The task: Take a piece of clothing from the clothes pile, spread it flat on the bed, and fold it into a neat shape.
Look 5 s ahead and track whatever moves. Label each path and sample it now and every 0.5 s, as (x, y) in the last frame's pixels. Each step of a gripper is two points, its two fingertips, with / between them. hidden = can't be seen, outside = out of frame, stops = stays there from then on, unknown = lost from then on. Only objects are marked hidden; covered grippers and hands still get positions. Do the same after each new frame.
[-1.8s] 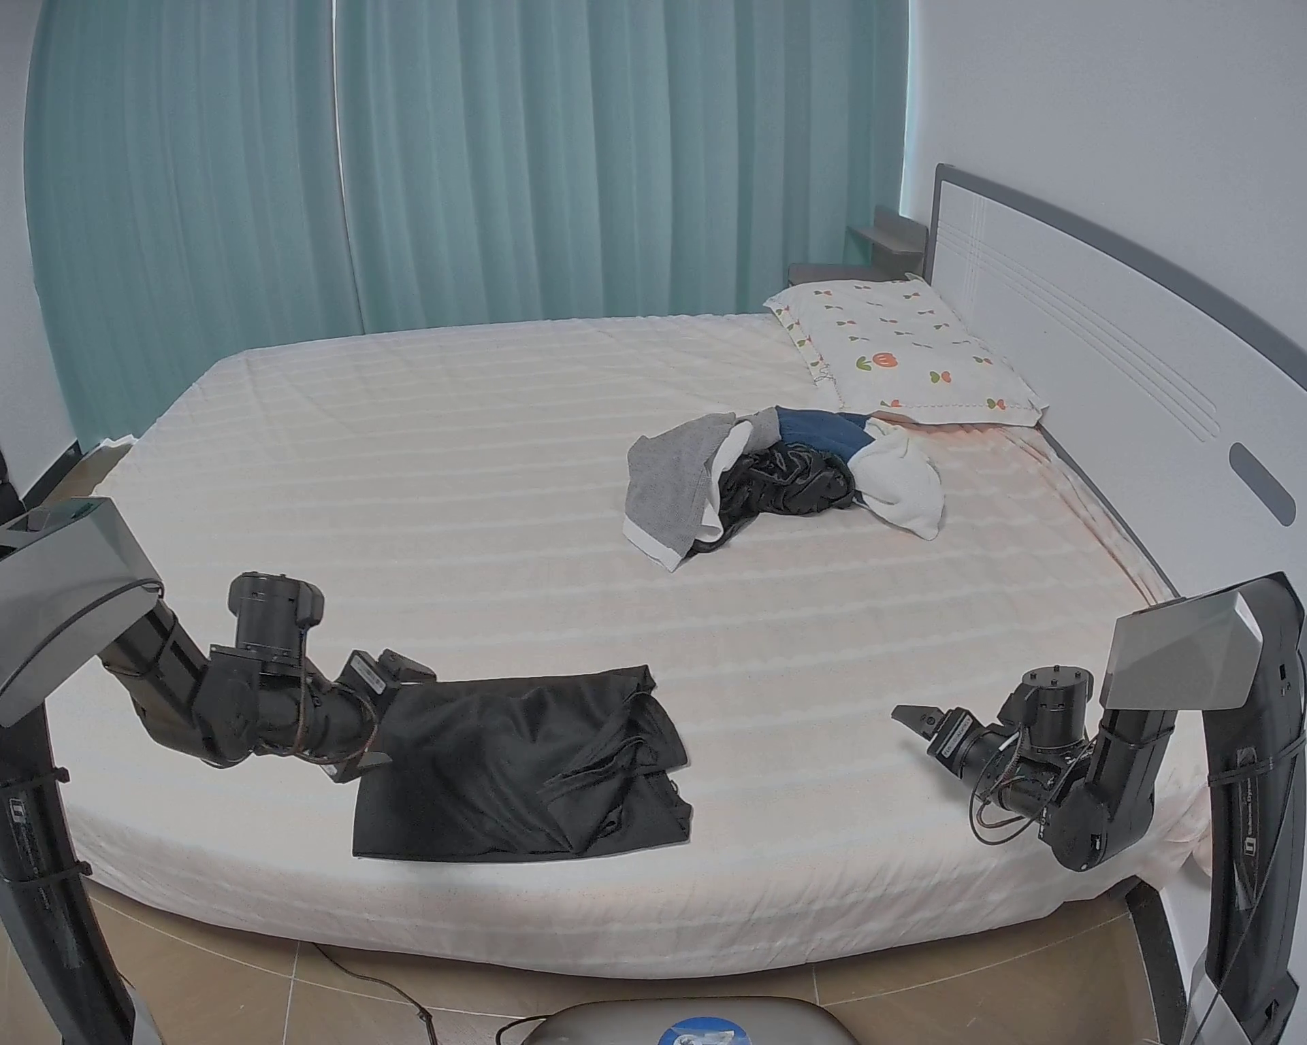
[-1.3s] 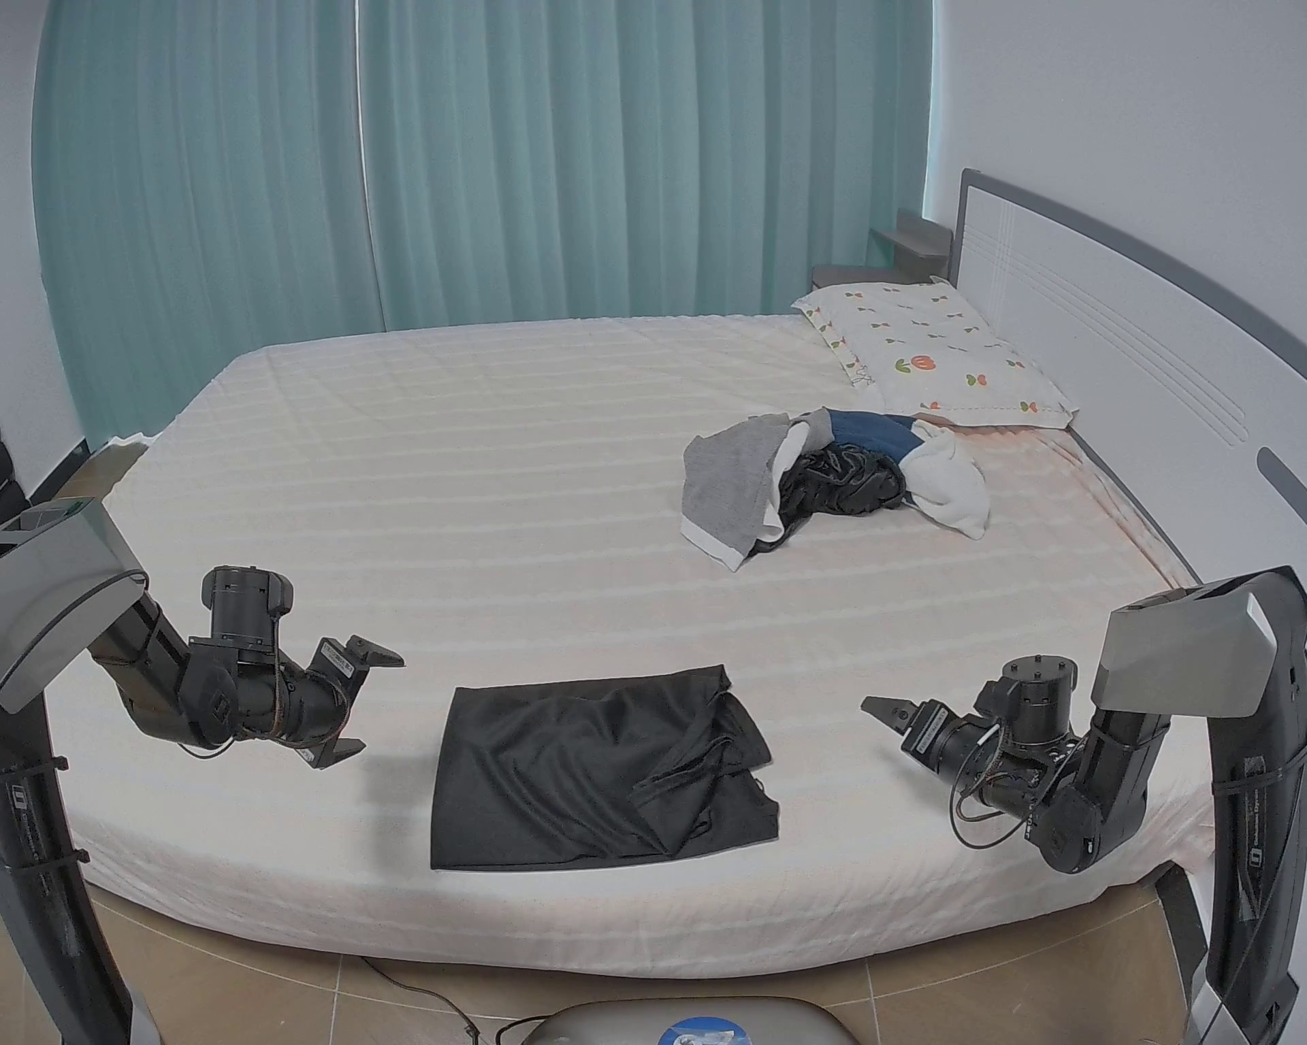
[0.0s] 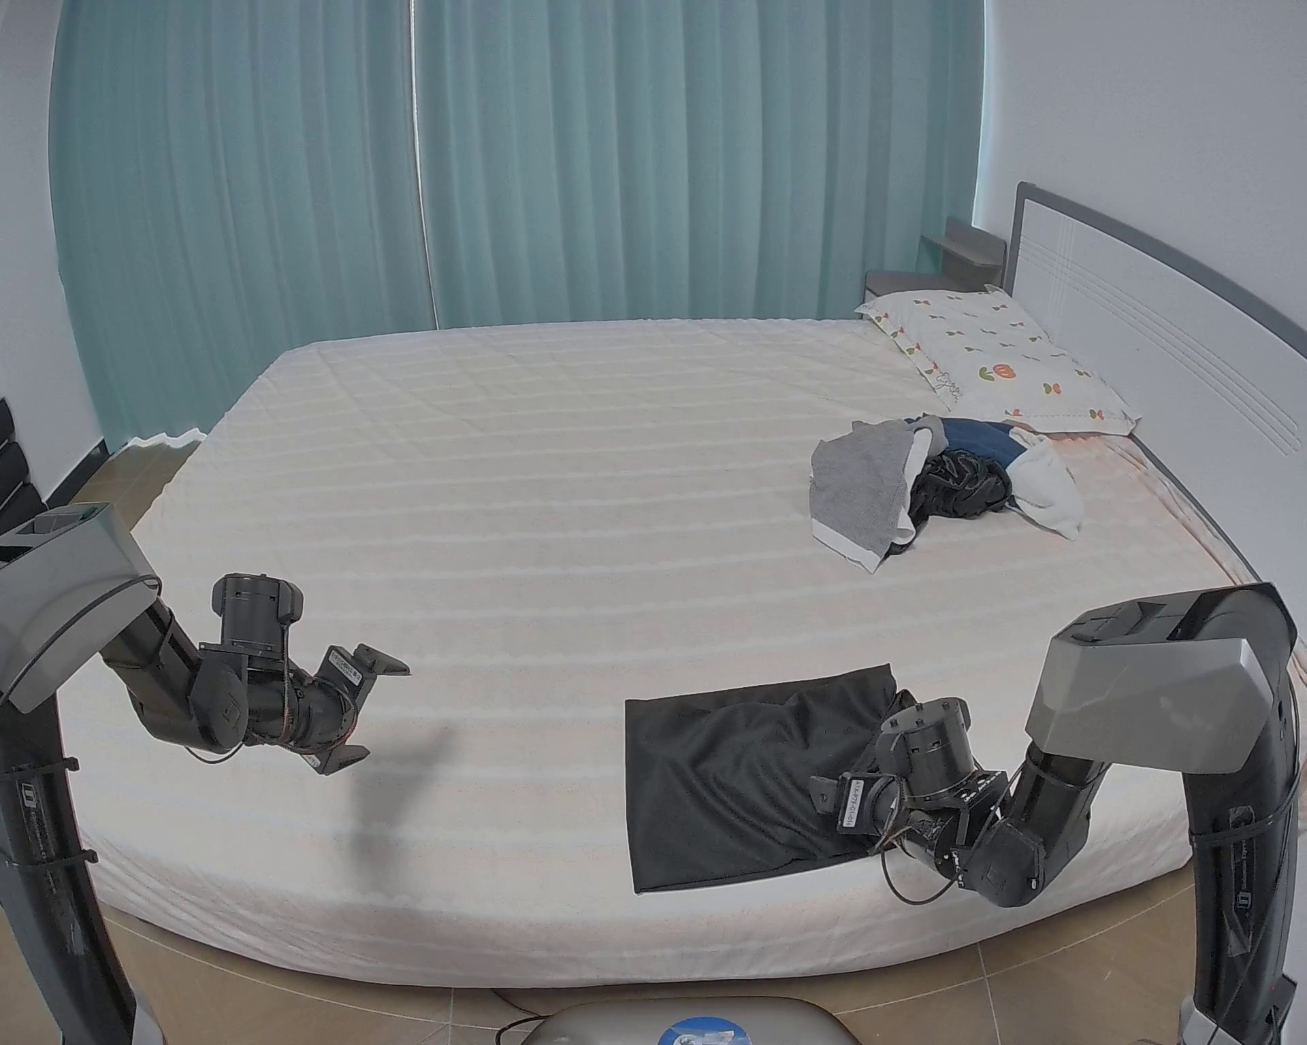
black shorts: (782, 782) (782, 784) (782, 784) (782, 784) (782, 784) (785, 799) (787, 814) (789, 819) (792, 818) (794, 818) (790, 789)
robot's left gripper: (367, 747)/(405, 670) (367, 749)/(405, 672) (367, 752)/(405, 675) (366, 752)/(405, 675) (365, 744)/(400, 665) (364, 746)/(401, 668) (365, 749)/(403, 672) (366, 749)/(404, 671) (366, 749)/(404, 672) (365, 754)/(406, 678) (387, 773)/(432, 699)
robot's right gripper: (820, 772)/(908, 778) (867, 783)/(953, 788) (912, 767)/(995, 782) (931, 729)/(1005, 761) (911, 684)/(970, 728) (886, 640)/(933, 687) (868, 656)/(915, 701) (895, 685)/(898, 688) (925, 679)/(927, 682) (912, 651)/(950, 695) (903, 715)/(957, 743)

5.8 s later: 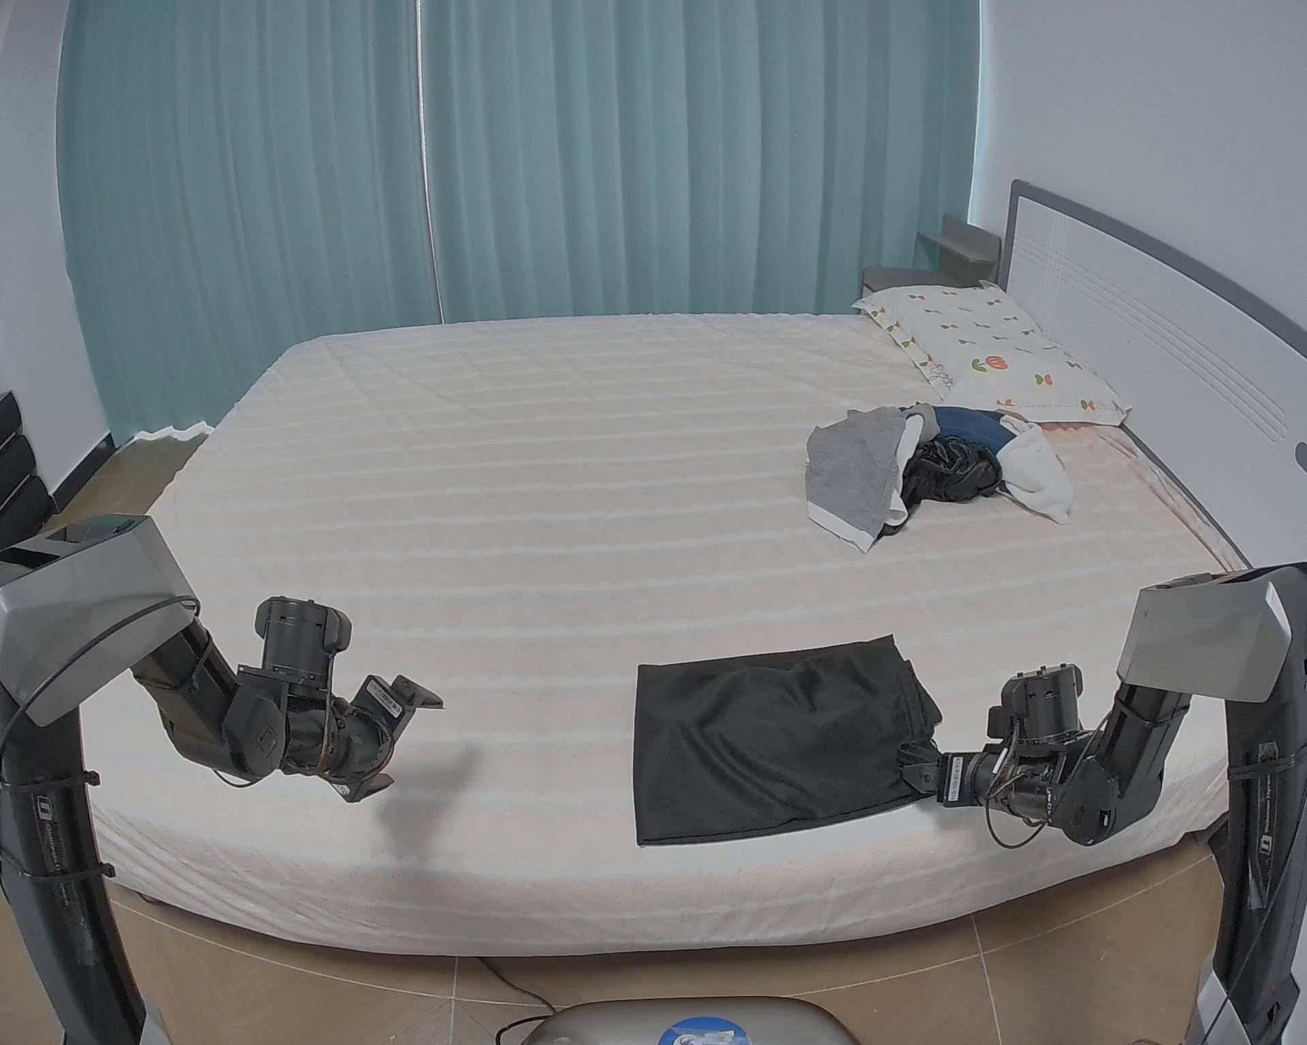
black shorts: (784, 743) (791, 743) (794, 745) (796, 758) (780, 776) (741, 787) (726, 809) stops
robot's left gripper: (392, 776)/(439, 703) (392, 776)/(439, 703) (401, 775)/(448, 702) (438, 783)/(489, 709) stops
robot's right gripper: (913, 763)/(988, 762) (962, 766)/(1035, 757) (928, 683)/(987, 711) (904, 631)/(950, 675) (898, 634)/(943, 677) (864, 643)/(914, 683) (827, 669)/(878, 701) (804, 687)/(859, 710) (791, 693)/(848, 716) (845, 698)/(848, 699) (867, 689)/(870, 691)

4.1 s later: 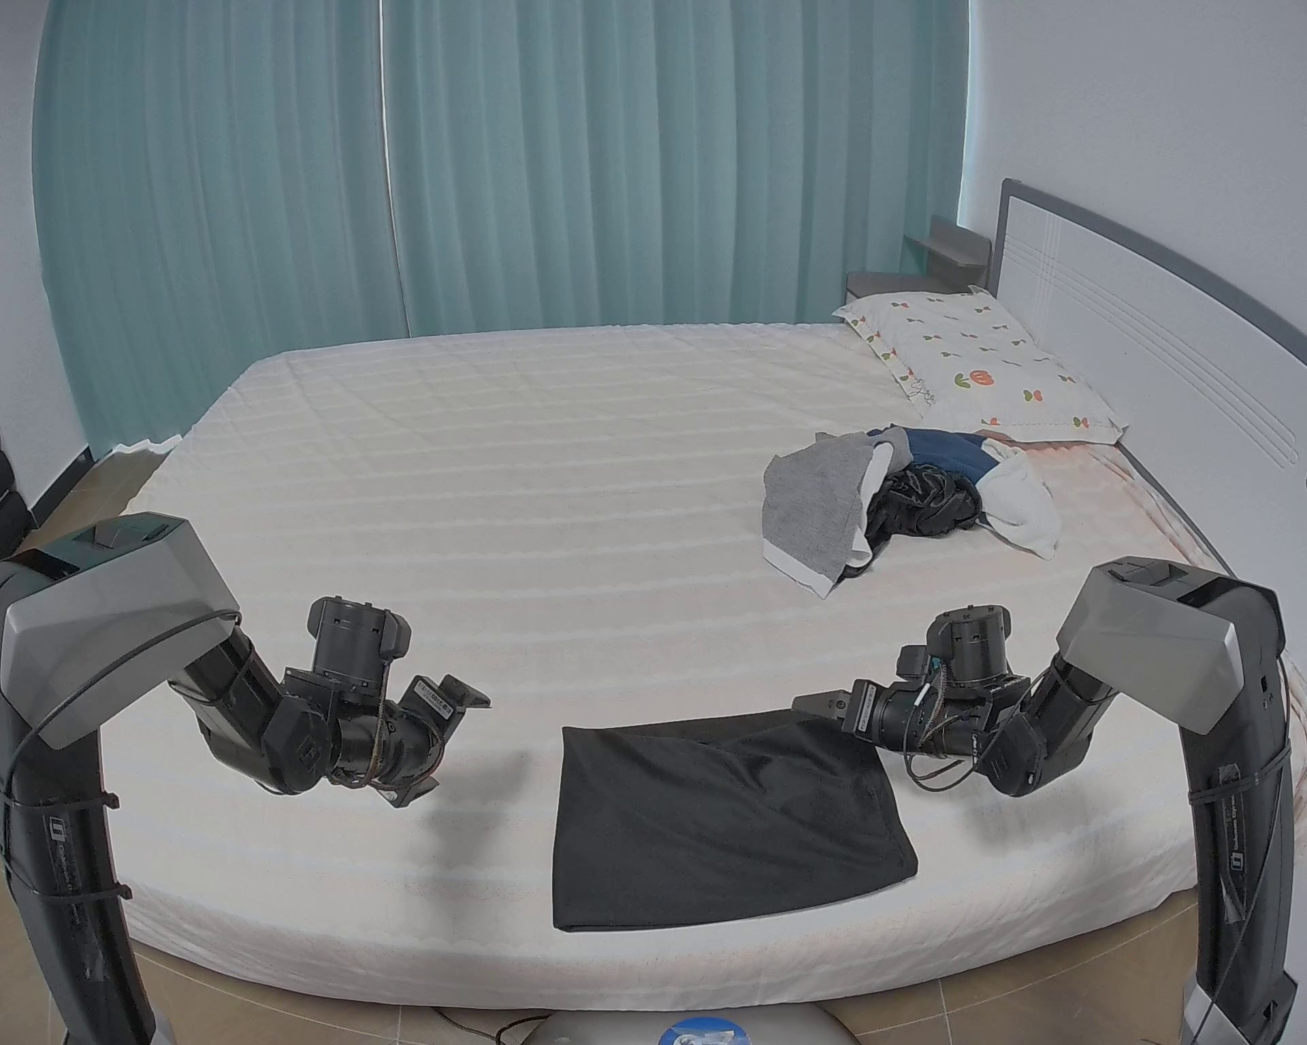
black shorts: (727, 821) (728, 819) (729, 818) (730, 818) (731, 818) (731, 818) (730, 788) (729, 772) stops
robot's right gripper: (799, 695)/(845, 713) (849, 696)/(852, 697) (869, 689)/(871, 691) (874, 688)/(877, 690) (872, 695)/(882, 700) (850, 702)/(906, 729) (848, 723)/(907, 745) (852, 773)/(915, 780) (893, 795)/(896, 795) (894, 797)/(907, 796) (864, 731)/(926, 752)

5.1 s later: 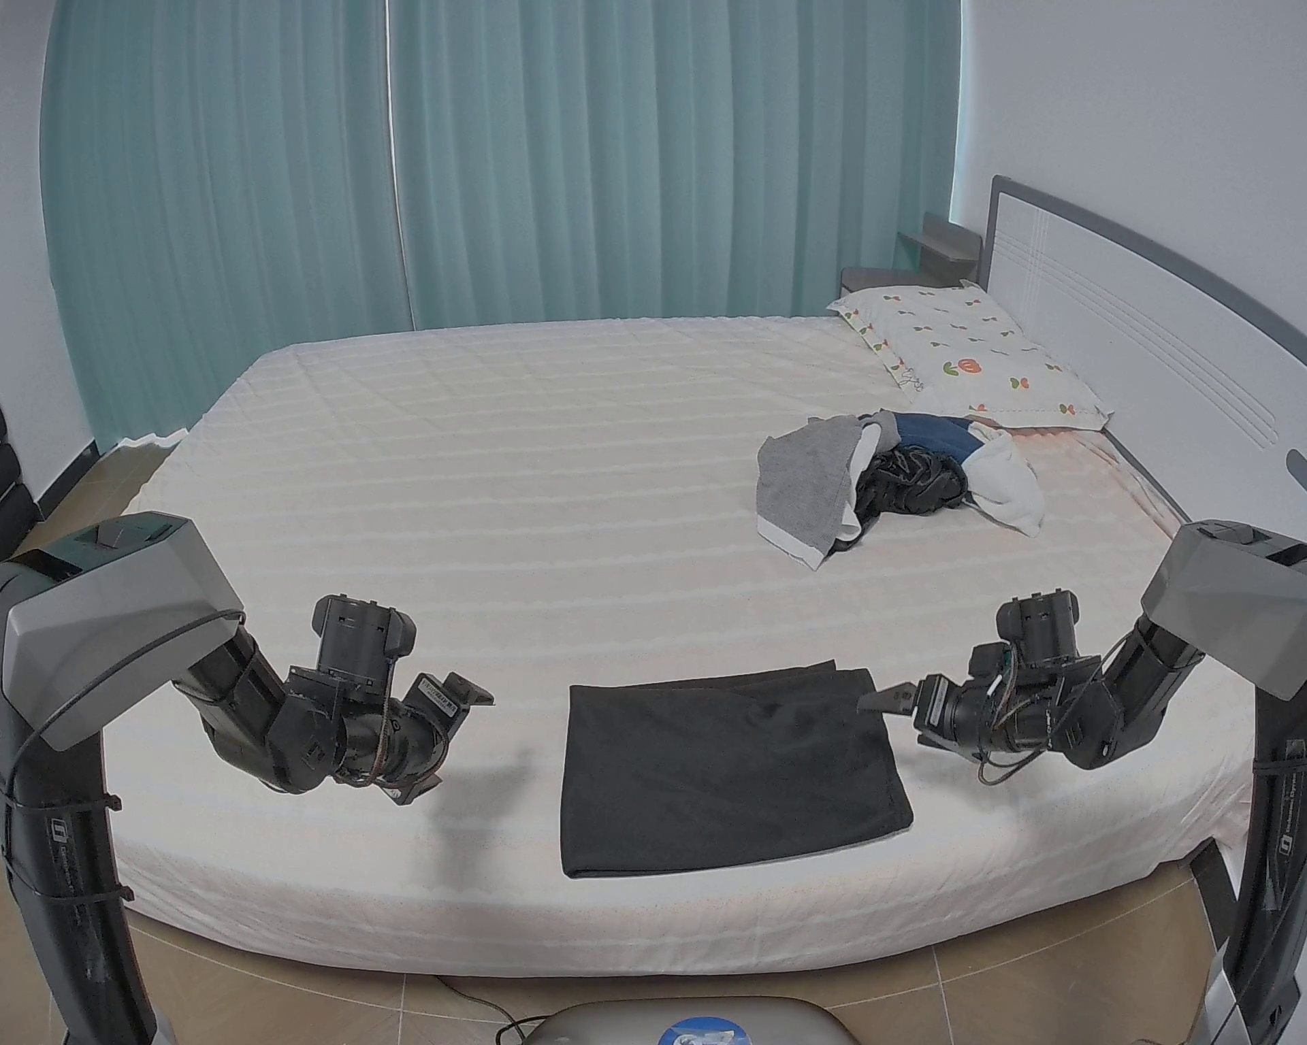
black shorts: (729, 772) (684, 774) (639, 784) (639, 785) (639, 786) (639, 786) (637, 786) (633, 784) (633, 782) (632, 785) (623, 789)
robot's left gripper: (440, 776)/(490, 700) (443, 769)/(492, 693) (432, 775)/(495, 715) (444, 755)/(512, 712) (457, 786)/(530, 758) (462, 786)/(535, 759) (495, 775)/(500, 773) (487, 770)/(493, 768) (483, 772)/(488, 770) (476, 769)/(482, 766) (465, 767)/(470, 764)
robot's right gripper: (866, 698)/(924, 731) (876, 644)/(923, 693) (869, 647)/(914, 699) (864, 656)/(909, 707) stops

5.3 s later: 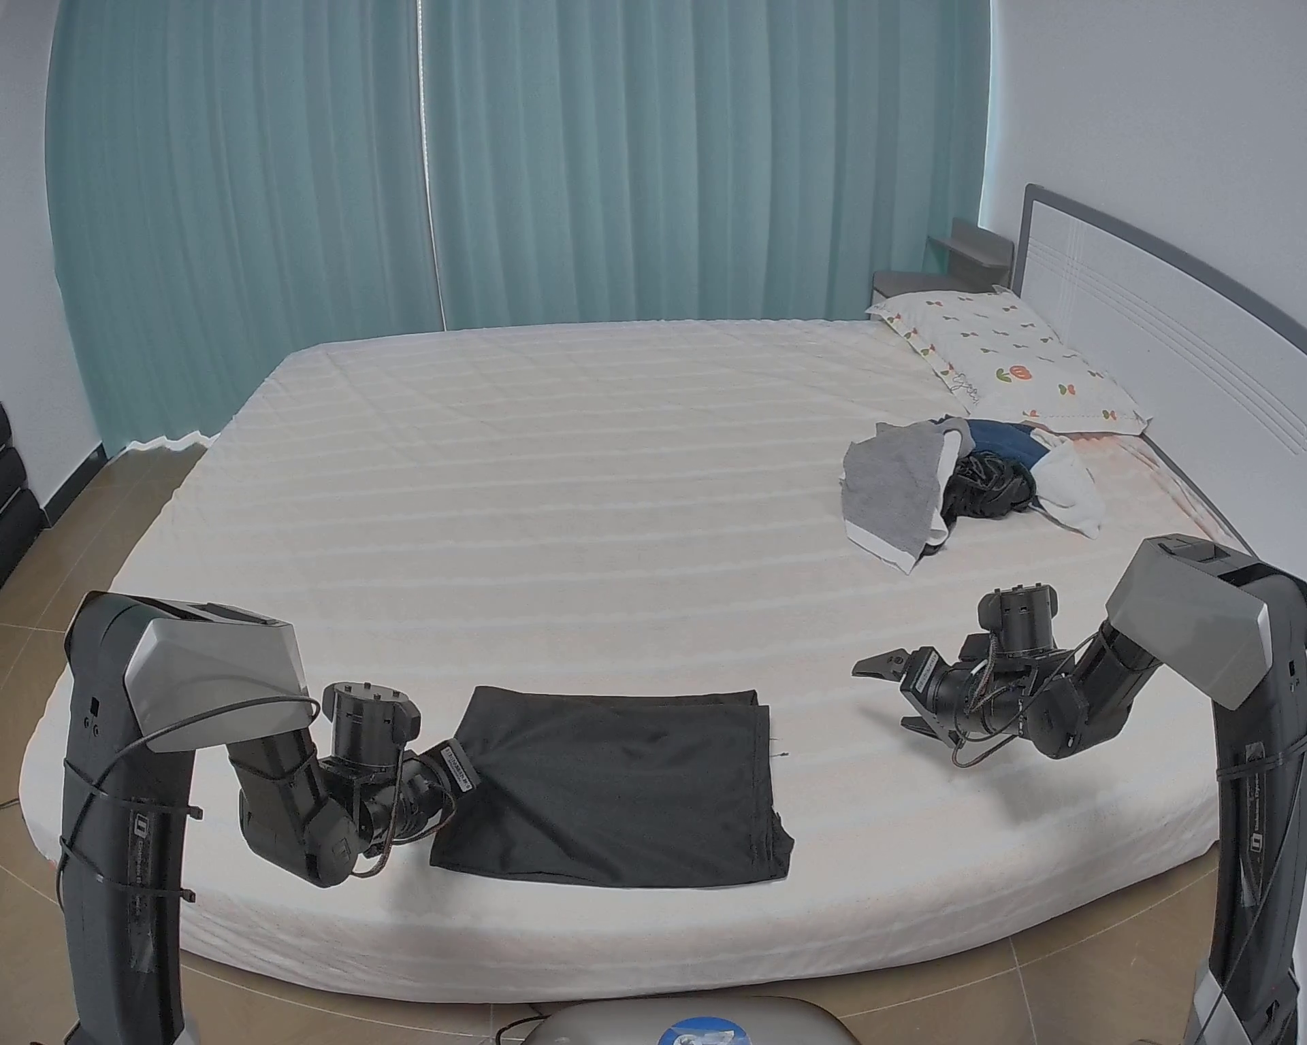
robot's left gripper: (455, 767)/(461, 764) (452, 771)/(457, 768) (454, 786)/(459, 783) (419, 798)/(489, 758) (352, 715)/(418, 667) (247, 621)/(327, 576) (95, 633)/(179, 602) outside/(41, 759) outside/(43, 857) (57, 865)/(151, 917) (69, 873)/(161, 926)
robot's right gripper: (859, 663)/(905, 714) (859, 663)/(905, 713) (859, 664)/(905, 714) (864, 650)/(910, 701) (898, 582)/(955, 625) (1001, 514)/(1070, 547) (1203, 587)/(1260, 585) (1287, 828)/outside (1246, 889)/outside (1233, 874)/(1305, 823) (1224, 883)/(1296, 832)

